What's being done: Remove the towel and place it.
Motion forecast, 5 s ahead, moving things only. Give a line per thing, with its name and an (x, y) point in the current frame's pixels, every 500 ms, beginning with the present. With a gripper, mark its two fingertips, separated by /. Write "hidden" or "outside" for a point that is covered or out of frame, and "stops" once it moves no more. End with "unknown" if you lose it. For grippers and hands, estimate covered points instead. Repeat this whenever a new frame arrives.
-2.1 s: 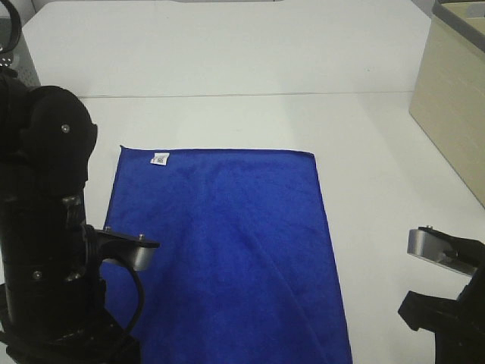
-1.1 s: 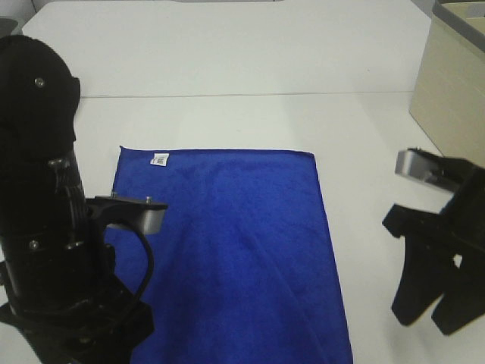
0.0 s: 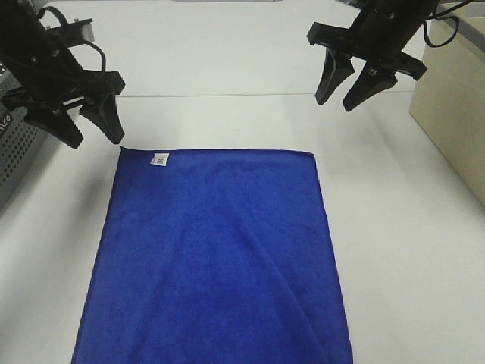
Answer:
blue towel: (215, 264) (215, 264) (215, 264) (215, 264) (215, 264) (215, 264) (215, 264) (216, 264) (218, 262) (223, 254) (230, 242)
left gripper: (77, 146)/(118, 143) (96, 149)/(133, 145) (93, 165)/(128, 160) (98, 164)/(133, 158) (103, 162)/(137, 156) (111, 161)/(144, 155) (124, 160)/(153, 157) (139, 161)/(152, 159) (145, 154)/(149, 152) (151, 134)/(155, 131) (164, 106)/(167, 102)
right gripper: (319, 104)/(347, 110) (321, 120)/(343, 128) (314, 142)/(336, 150) (311, 148)/(333, 154) (307, 153)/(329, 159) (302, 157)/(324, 162) (293, 156)/(313, 162) (297, 159)/(308, 162) (305, 154)/(310, 155) (307, 135)/(311, 137) (300, 107)/(303, 110)

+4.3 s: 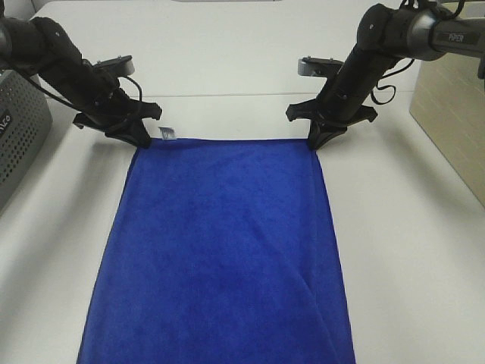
blue towel: (221, 259) (227, 247) (233, 236) (239, 225) (239, 226) (240, 227) (241, 229) (241, 232) stops
left gripper: (145, 147)/(149, 144) (158, 119)/(161, 115) (170, 91)/(173, 87) (182, 65)/(184, 60) (187, 74)/(190, 69) (192, 83)/(195, 78) (194, 87)/(197, 81) (189, 82)/(195, 75) (154, 73)/(177, 72) outside outside
right gripper: (310, 148)/(314, 149) (303, 120)/(307, 123) (296, 92)/(299, 96) (290, 65)/(292, 71) (292, 66)/(294, 71) (295, 67)/(297, 72) (301, 75)/(309, 78) (314, 94)/(334, 91) (329, 86)/(359, 82) outside outside

